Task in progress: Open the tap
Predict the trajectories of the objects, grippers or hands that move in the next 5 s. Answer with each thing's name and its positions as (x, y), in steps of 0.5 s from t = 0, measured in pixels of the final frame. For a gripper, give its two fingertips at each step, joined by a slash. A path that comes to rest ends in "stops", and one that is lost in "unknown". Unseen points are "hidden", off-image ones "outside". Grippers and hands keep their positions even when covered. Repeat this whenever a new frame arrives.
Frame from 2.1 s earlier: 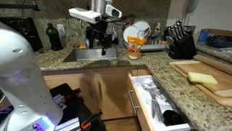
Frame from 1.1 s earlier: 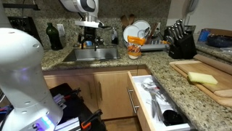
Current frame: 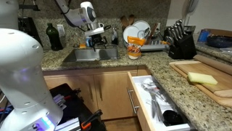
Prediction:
gripper: (105, 48)/(96, 51) (101, 43)/(93, 46) (103, 39)/(95, 41) (105, 42)/(98, 43) (104, 41)/(97, 42) (103, 42)/(96, 42) (104, 43)/(97, 44) (104, 42)/(97, 43) (103, 42)/(98, 43) (103, 42)/(101, 43) (103, 42)/(102, 43)

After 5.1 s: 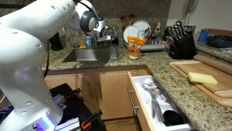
gripper: (103, 43)/(103, 43) (104, 42)/(103, 43) (104, 42)/(103, 43) (104, 42)/(103, 43) (103, 42)/(102, 42) (105, 40)/(102, 42) (108, 40)/(103, 43) (111, 40)/(105, 44) (106, 36)/(100, 39) (106, 35)/(99, 37) (106, 37)/(99, 38)

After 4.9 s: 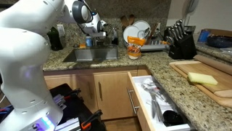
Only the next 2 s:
gripper: (106, 37)/(99, 38) (106, 39)/(100, 39) (108, 41)/(101, 41) (106, 41)/(103, 42) (107, 41)/(104, 43)

